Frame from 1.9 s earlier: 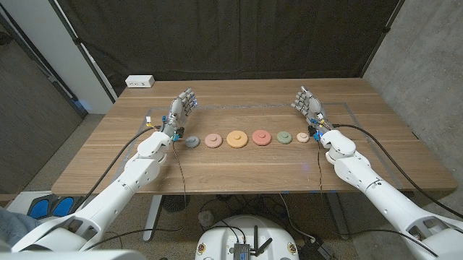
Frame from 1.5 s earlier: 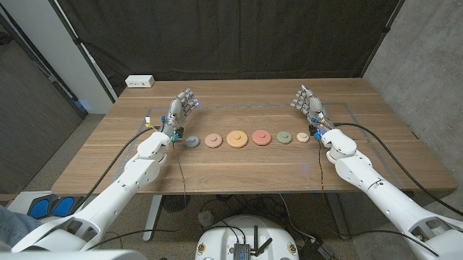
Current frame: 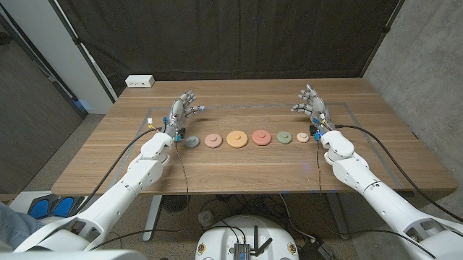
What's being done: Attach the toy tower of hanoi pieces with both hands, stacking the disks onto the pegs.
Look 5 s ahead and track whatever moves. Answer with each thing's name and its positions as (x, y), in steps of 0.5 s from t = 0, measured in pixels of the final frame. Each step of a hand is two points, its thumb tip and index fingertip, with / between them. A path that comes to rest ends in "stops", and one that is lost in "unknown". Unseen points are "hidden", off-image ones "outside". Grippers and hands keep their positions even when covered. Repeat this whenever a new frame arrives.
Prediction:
left hand: (204, 108)/(191, 92) (203, 111)/(190, 92) (201, 114)/(190, 92) (200, 115)/(191, 93) (201, 115)/(196, 95) (200, 115)/(201, 100) (198, 116)/(202, 103) (195, 117)/(201, 105) (196, 114)/(199, 101) (202, 106)/(191, 91) (201, 106)/(190, 89)
right hand: (292, 110)/(307, 84) (293, 112)/(305, 86) (295, 114)/(304, 88) (296, 115)/(302, 89) (298, 115)/(300, 91) (299, 116)/(297, 95) (300, 117)/(294, 98) (301, 116)/(293, 99) (298, 112)/(293, 97) (290, 102)/(298, 89) (289, 103)/(298, 86)

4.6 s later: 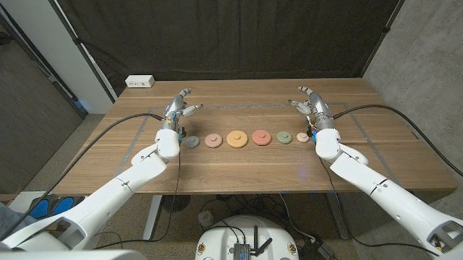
left hand: (203, 105)/(190, 90) (201, 106)/(190, 89) (199, 107)/(188, 88) (196, 108)/(186, 88) (195, 109)/(186, 90) (195, 111)/(189, 93) (197, 112)/(192, 96) (199, 112)/(195, 98) (199, 113)/(195, 100) (196, 114)/(193, 100) (195, 114)/(191, 100)
right hand: (289, 101)/(299, 88) (289, 103)/(298, 86) (289, 104)/(298, 86) (290, 103)/(299, 85) (289, 104)/(297, 86) (288, 106)/(295, 88) (289, 108)/(294, 89) (288, 110)/(293, 94) (286, 113)/(290, 98) (285, 115)/(289, 101) (285, 119)/(289, 103)

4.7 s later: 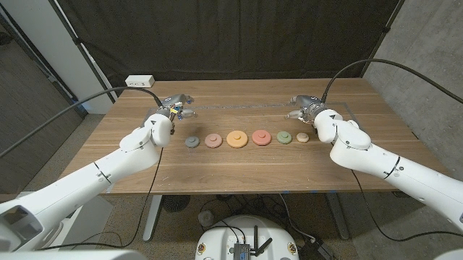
right hand: (286, 116)/(289, 102) (285, 121)/(289, 105) (286, 126)/(291, 109) (285, 132)/(290, 115) (281, 133)/(286, 115) (277, 133)/(281, 115) (273, 134)/(276, 116) (269, 135)/(272, 116) (265, 136)/(269, 117) (262, 137)/(266, 118) (260, 138)/(264, 119)

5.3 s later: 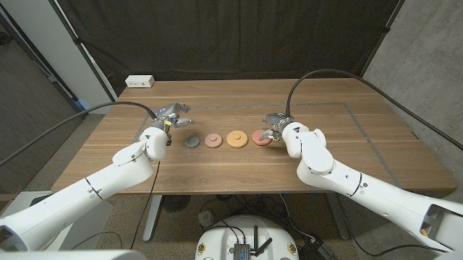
right hand: (259, 139)/(263, 119) (257, 140)/(260, 120) (256, 141)/(261, 121) (257, 143)/(262, 124) stops

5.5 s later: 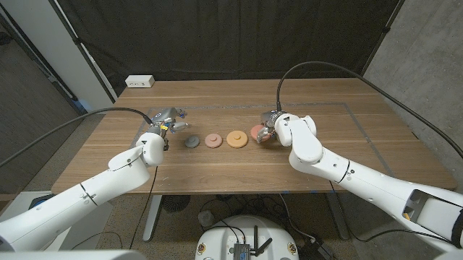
red disk: (260, 133) (257, 132) (253, 132) (247, 132) (242, 131) (238, 131) (234, 131) (235, 132) (236, 135) stops
right hand: (258, 142)/(261, 124) (256, 141)/(258, 123) (252, 141)/(255, 123) (247, 141)/(250, 123) (242, 139)/(244, 121) (238, 139)/(240, 121) (234, 139)/(237, 122) (235, 140)/(237, 123) (237, 142)/(237, 125) stops

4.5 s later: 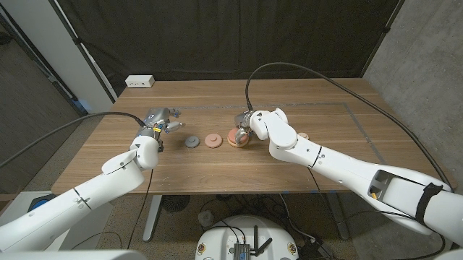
right hand: (237, 143)/(238, 126) (238, 144)/(238, 127) (239, 144)/(239, 127) (239, 145)/(239, 127) (238, 146)/(240, 127) (238, 147)/(241, 126) (239, 146)/(242, 125) (240, 143)/(243, 124) (244, 139)/(246, 121) (247, 134)/(250, 117) (250, 131)/(252, 116)

